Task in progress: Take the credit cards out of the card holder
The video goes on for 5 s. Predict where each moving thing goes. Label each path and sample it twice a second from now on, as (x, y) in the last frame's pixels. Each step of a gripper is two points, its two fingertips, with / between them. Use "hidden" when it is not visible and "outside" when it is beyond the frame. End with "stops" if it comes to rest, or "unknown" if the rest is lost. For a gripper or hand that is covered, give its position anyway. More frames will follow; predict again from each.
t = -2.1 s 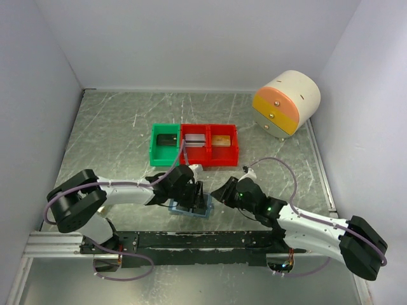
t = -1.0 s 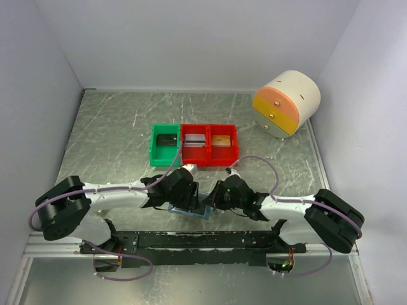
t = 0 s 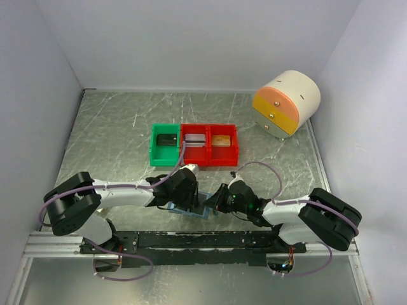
black credit card: (198, 203) (197, 203) (197, 203) (195, 203) (194, 203) (194, 203) (195, 203) (195, 203) (192, 202) (185, 199) (175, 193)
robot's left gripper: (191, 204)/(199, 206) (191, 205)/(193, 205) (192, 205)/(192, 205) (188, 204)/(188, 204) (188, 204)/(188, 204) (189, 205)/(191, 205) (191, 206)/(191, 206) (190, 205)/(192, 205) (193, 205)/(193, 205) (184, 201)/(184, 201) (173, 193)/(173, 193)
robot's right gripper: (205, 204)/(206, 205) (203, 204)/(204, 204) (202, 203)/(204, 204) (202, 203)/(204, 204) (199, 199)/(203, 199) (197, 201)/(200, 202) (198, 201)/(201, 202) (198, 201)/(201, 202) (197, 201)/(200, 202) (198, 201)/(201, 201) (189, 191)/(193, 190)

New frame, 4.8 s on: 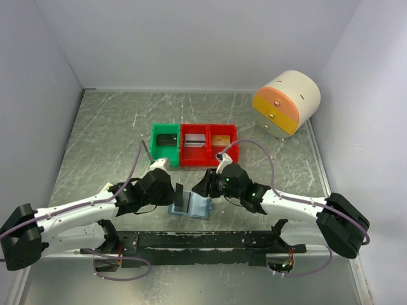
black credit card: (179, 195) (167, 188) (157, 171) (171, 173) (174, 173) (174, 174) (174, 174) (174, 175) (174, 176) (174, 176) (183, 169)
robot's left gripper: (178, 197)/(178, 197) (164, 191)/(164, 191) (156, 174)/(156, 174) (168, 177)/(168, 177) (170, 176)/(170, 176) (171, 177)/(171, 177) (170, 178)/(170, 178) (169, 179)/(169, 179) (169, 179)/(169, 179) (169, 180)/(169, 180) (150, 167)/(162, 167)
robot's right gripper: (193, 189)/(198, 189) (189, 201)/(194, 201) (187, 168)/(196, 168) (193, 167)/(198, 167) (186, 171)/(187, 169) (180, 175)/(181, 173) (176, 176)/(176, 175) (176, 177)/(176, 176) (175, 176)/(175, 175) (173, 177)/(173, 177) (180, 169)/(180, 169)

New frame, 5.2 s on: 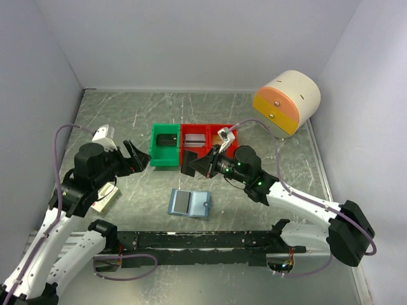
black credit card: (189, 163) (181, 152) hidden hidden hidden hidden hidden hidden hidden hidden hidden
robot's left gripper: (131, 160)/(150, 156) (104, 158)/(126, 151) (95, 163)/(115, 153) (97, 161)/(117, 151) (98, 160)/(118, 151) stops
robot's right gripper: (188, 164)/(189, 164) (181, 157)/(182, 157) (164, 144)/(164, 143) (161, 142)/(161, 141) (166, 137)/(167, 136) (167, 138)/(167, 137) (169, 137)/(169, 136) (170, 138)/(170, 137) (170, 136)/(170, 136) (172, 138)/(172, 136) (168, 139)/(169, 134)

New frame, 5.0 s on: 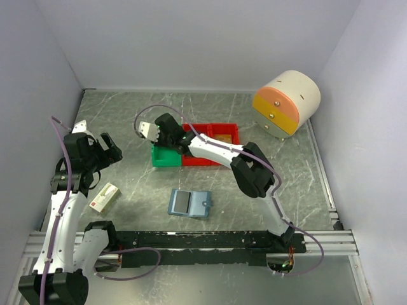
robot's left gripper: (100, 160)/(120, 151) (100, 160)/(120, 151) (100, 159)/(120, 150) (100, 159)/(120, 150) (100, 159)/(120, 150) (102, 159)/(122, 151) (125, 163)/(142, 157) (154, 179)/(169, 177) (163, 186)/(176, 185) (170, 191)/(180, 191) (173, 199)/(176, 199)
robot's right gripper: (167, 139)/(168, 134) (162, 145)/(163, 144) (166, 151)/(166, 151) (167, 147)/(168, 146) (161, 147)/(166, 144) (171, 155)/(184, 152) (180, 169)/(192, 168) (183, 182)/(189, 183) (185, 190)/(190, 191) (184, 194)/(187, 195) (183, 193)/(186, 194)

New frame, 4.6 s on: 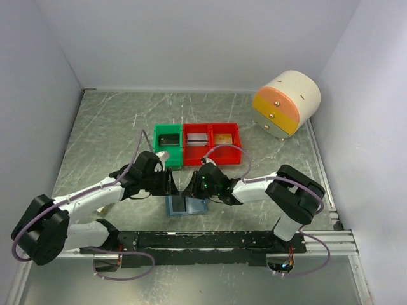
dark grey credit card: (179, 202) (179, 201) (180, 201) (180, 201) (180, 201) (181, 200) (181, 200) (183, 200) (185, 200) stops
robot's left gripper: (171, 194)/(179, 193) (173, 200)/(176, 200) (173, 200)/(175, 200) (173, 200)/(175, 200) (173, 200)/(175, 200) (174, 199)/(176, 199) (174, 199)/(176, 199) (174, 198)/(176, 198) (173, 198)/(175, 199) (174, 198)/(183, 199) (176, 200)/(181, 201)
robot's right gripper: (183, 194)/(186, 194) (183, 194)/(186, 194) (185, 197)/(187, 197) (186, 196)/(187, 196) (186, 196)/(188, 196) (187, 196)/(188, 196) (189, 196)/(191, 196) (187, 196)/(187, 196) (193, 195)/(193, 195) stops

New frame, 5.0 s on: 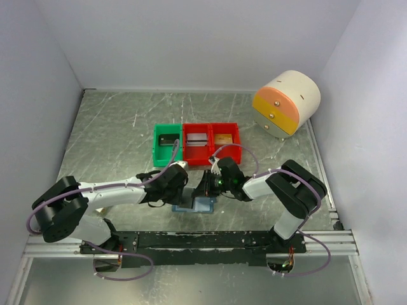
robot's right gripper: (192, 195)/(193, 195) (195, 194)/(195, 194) (198, 195)/(199, 195) (205, 197)/(205, 197) (196, 196)/(197, 197) (195, 193)/(195, 193) (198, 192)/(200, 192) (192, 195)/(194, 195) (192, 193)/(192, 193) (199, 192)/(199, 192) (198, 193)/(200, 193)

